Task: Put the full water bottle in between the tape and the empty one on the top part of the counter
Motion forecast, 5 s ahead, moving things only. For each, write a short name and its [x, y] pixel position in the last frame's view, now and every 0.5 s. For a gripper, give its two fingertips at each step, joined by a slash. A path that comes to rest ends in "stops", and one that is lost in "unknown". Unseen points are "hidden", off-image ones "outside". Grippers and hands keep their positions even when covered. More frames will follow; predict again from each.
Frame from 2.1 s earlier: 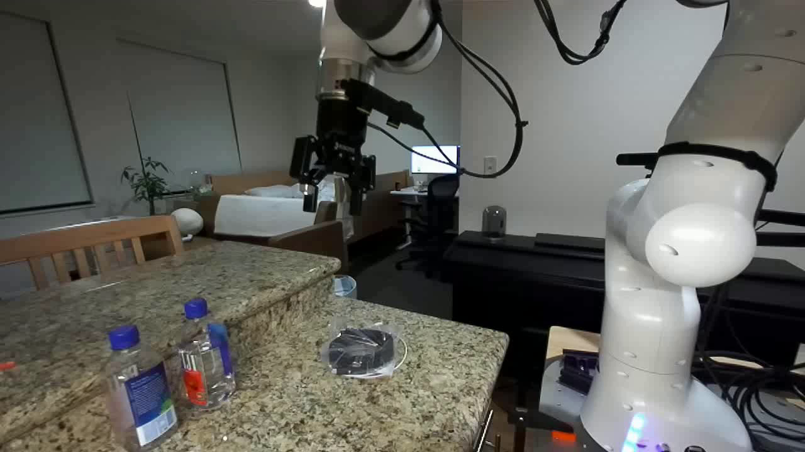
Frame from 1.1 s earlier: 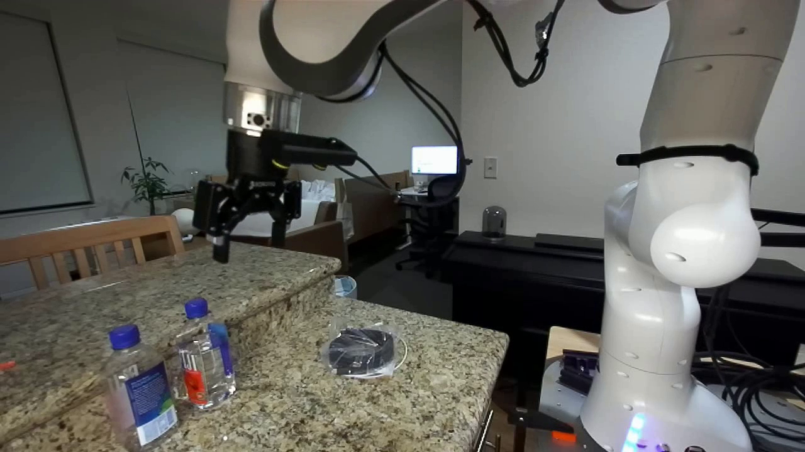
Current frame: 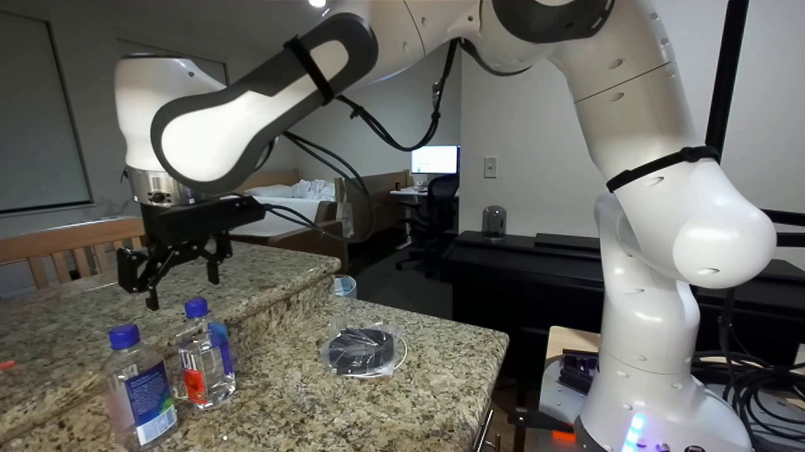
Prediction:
full water bottle with red flower: [205, 358] [205, 358] [209, 357] [207, 346] [259, 287] [340, 248] [383, 257] [389, 269] [379, 288] [368, 300] [356, 305]
gripper: [212, 283]/[156, 306] [220, 297]/[184, 312] [210, 307]/[189, 314] [208, 305]/[187, 311] [251, 237]/[232, 241] [339, 196]/[323, 200] [394, 218]/[379, 222] [395, 220]/[380, 224] [376, 248]/[361, 253] [376, 267]/[361, 272] [360, 268]/[345, 270]

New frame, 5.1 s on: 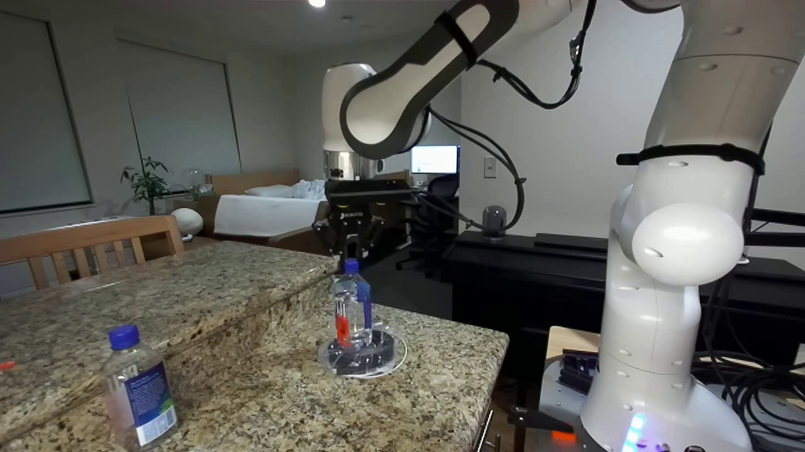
gripper: [358, 268]/[343, 271] [362, 273]/[346, 275] [365, 274]/[349, 276] [371, 268]/[336, 271] [371, 250]/[327, 258] [319, 227]/[266, 235] [283, 272]/[228, 292] [266, 270]/[210, 288] [209, 297]/[148, 321] [163, 296]/[99, 326] [146, 311]/[81, 345]

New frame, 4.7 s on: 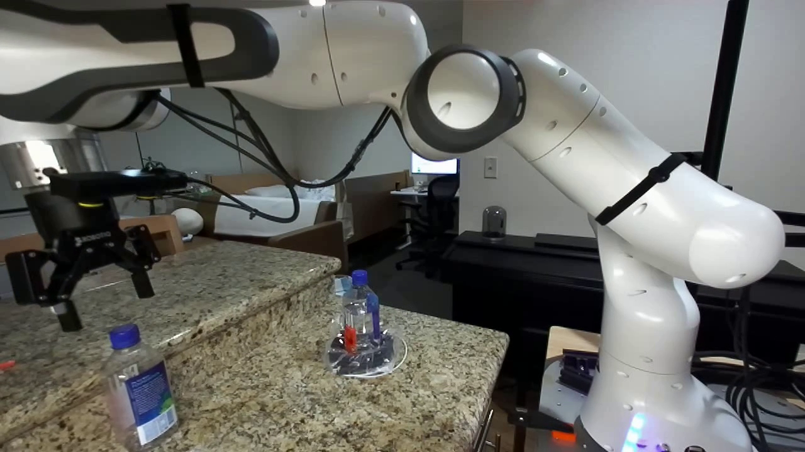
empty water bottle with blue label: [138, 392] [138, 392] [138, 392] [138, 392] [138, 392] [138, 392] [138, 392] [132, 395] [126, 398] [129, 389] [156, 361]
gripper: [146, 297]/[79, 328] [156, 321]/[94, 356] [166, 332]/[124, 358] [154, 345]/[143, 352] [156, 344]/[139, 356] [164, 333]/[117, 363] [158, 334]/[99, 369] [140, 348]/[111, 366] [137, 348]/[113, 363] [138, 344]/[114, 358] [162, 309]/[142, 321]

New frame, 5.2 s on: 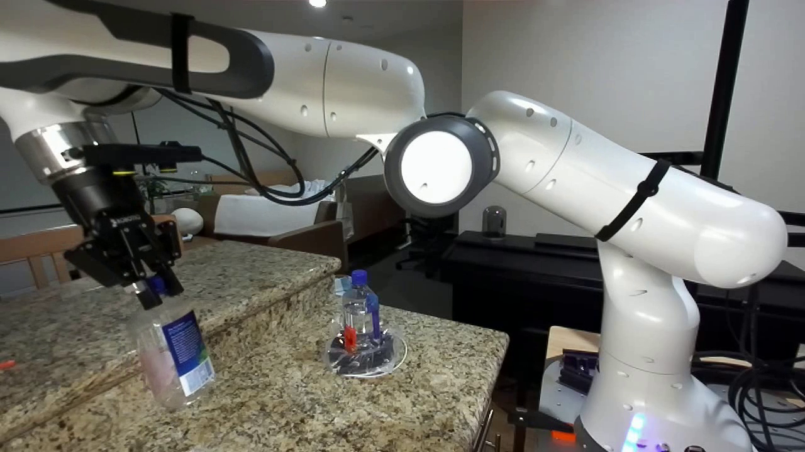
empty water bottle with blue label: [171, 347] [191, 326] [204, 311] [200, 310] [190, 294] [186, 271] [199, 263] [206, 262] stops
gripper: [177, 294]/[158, 305] [205, 270]/[187, 279] [207, 260]/[189, 267] [201, 262]/[183, 270] [197, 251]/[179, 258] [196, 234]/[178, 240] [214, 233]/[198, 239] [228, 232]/[204, 240] [237, 229]/[194, 243] [230, 201]/[185, 211] [256, 154]/[211, 160]

